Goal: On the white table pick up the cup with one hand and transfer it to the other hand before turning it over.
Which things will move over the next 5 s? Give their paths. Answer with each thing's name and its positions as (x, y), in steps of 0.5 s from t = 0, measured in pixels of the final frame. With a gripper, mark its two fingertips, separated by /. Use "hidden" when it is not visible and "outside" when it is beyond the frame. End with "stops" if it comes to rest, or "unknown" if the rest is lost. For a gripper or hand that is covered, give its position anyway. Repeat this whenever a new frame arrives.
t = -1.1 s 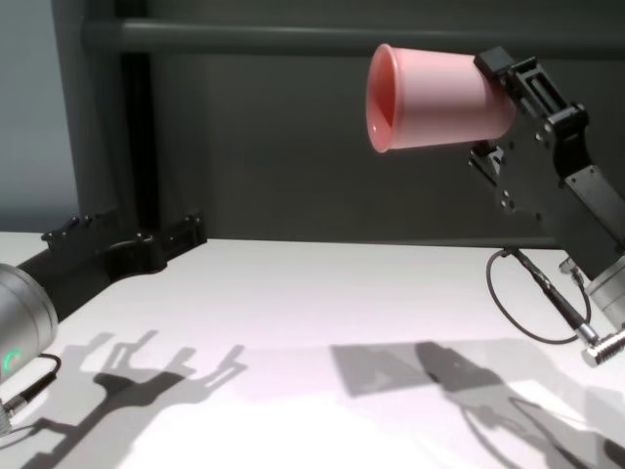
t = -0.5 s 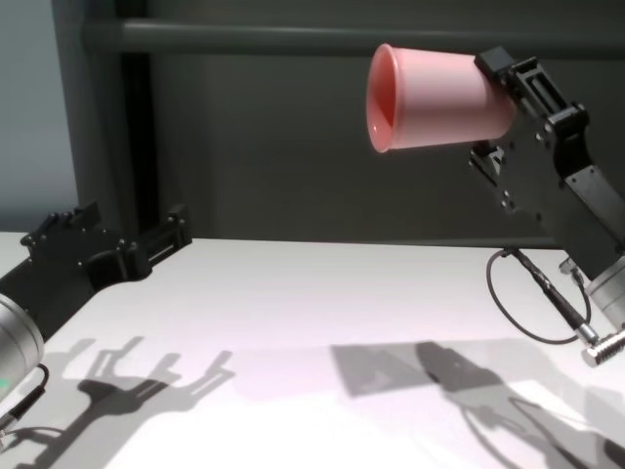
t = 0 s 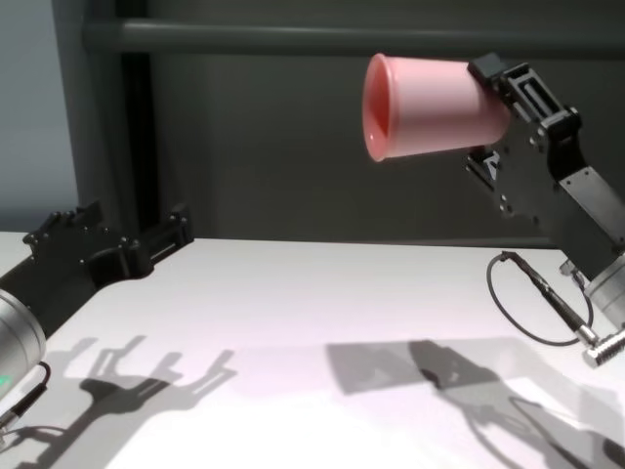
pink plastic cup: (435, 107) (414, 124) (389, 174) (367, 223) (356, 267) (355, 299) (358, 315) (359, 324) stops
robot's right gripper: (465, 58)/(454, 117) (424, 70)/(444, 115) (380, 111)/(427, 127) (342, 184)/(398, 173) (328, 234)/(383, 216) (328, 267)/(382, 249) (323, 284)/(383, 264) (324, 251)/(394, 234) (379, 167)/(454, 159) (455, 139)/(536, 130) (505, 154)/(590, 144)

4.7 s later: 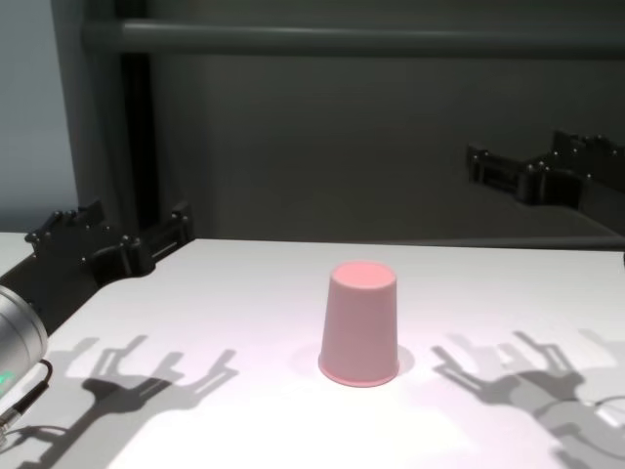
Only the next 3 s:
robot's right gripper: (478, 144)/(561, 134) (514, 162)/(601, 151) (513, 185)/(601, 173) (506, 217)/(593, 207) (505, 239)/(591, 230) stops

